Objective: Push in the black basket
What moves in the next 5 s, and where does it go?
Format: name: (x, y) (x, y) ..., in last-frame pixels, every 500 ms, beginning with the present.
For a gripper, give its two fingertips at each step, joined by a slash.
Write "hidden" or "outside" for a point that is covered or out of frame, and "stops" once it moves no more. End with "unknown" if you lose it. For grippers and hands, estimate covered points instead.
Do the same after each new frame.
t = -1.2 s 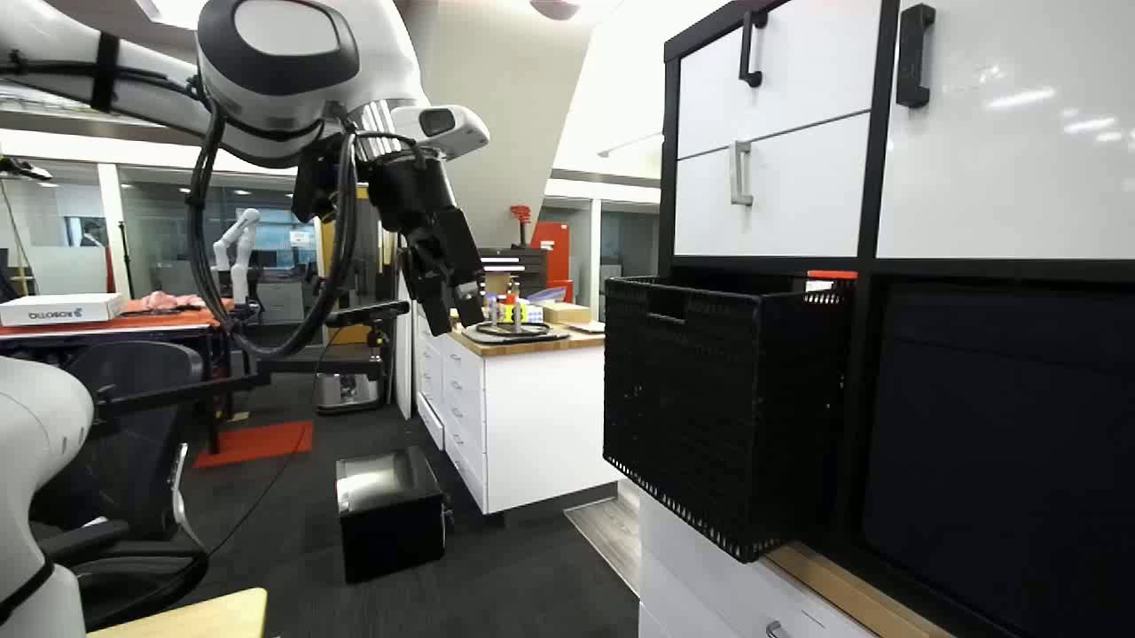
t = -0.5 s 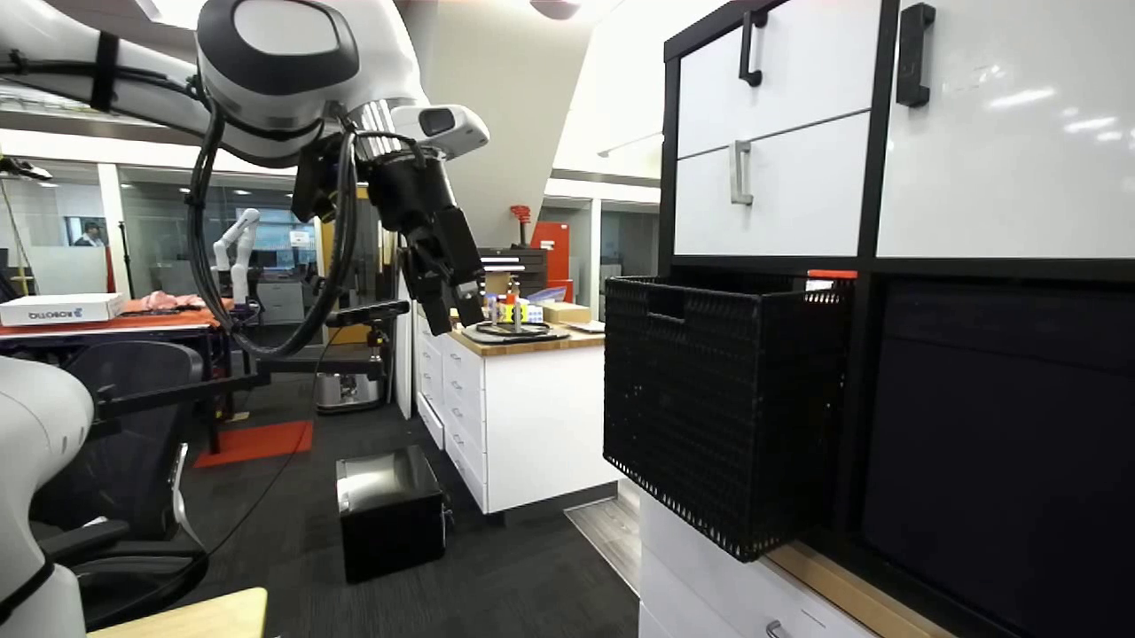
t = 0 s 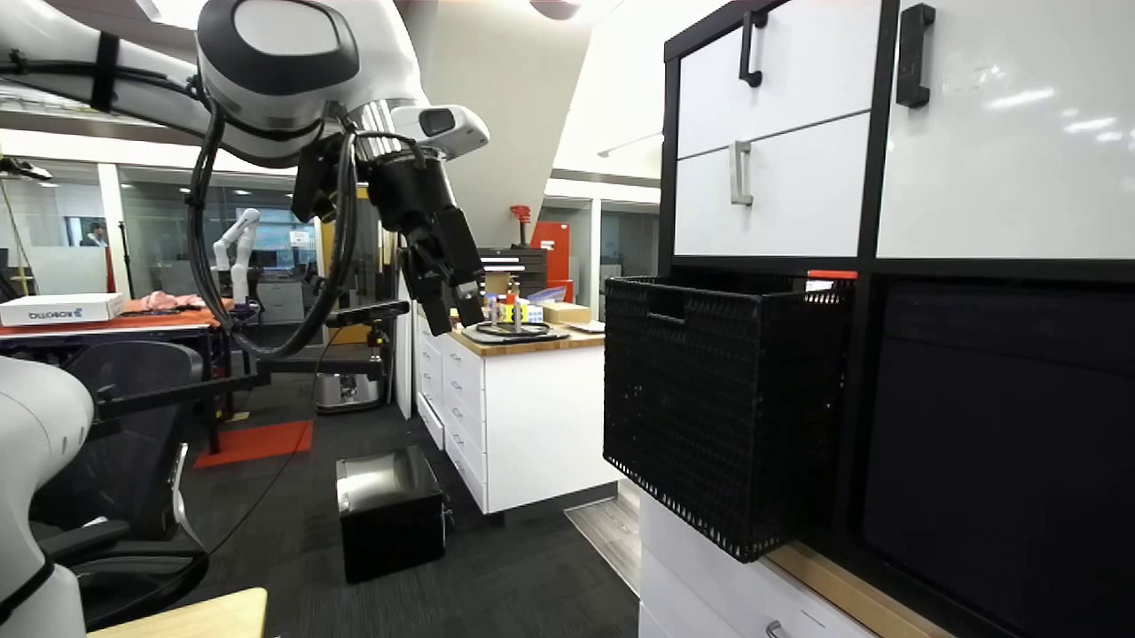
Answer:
black woven basket: (732, 406) (732, 406) (732, 406) (732, 406) (732, 406) (736, 405) (756, 403) (775, 400) (782, 399) stops
gripper: (475, 323)/(445, 332) (475, 330)/(445, 339) (522, 375)/(492, 376) (590, 403)/(558, 398) (646, 401)/(612, 395) (694, 387)/(657, 385) (726, 382)/(687, 382) (748, 380)/(708, 380) (761, 377)/(720, 378) (738, 391)/(700, 385) (673, 374)/(644, 364)

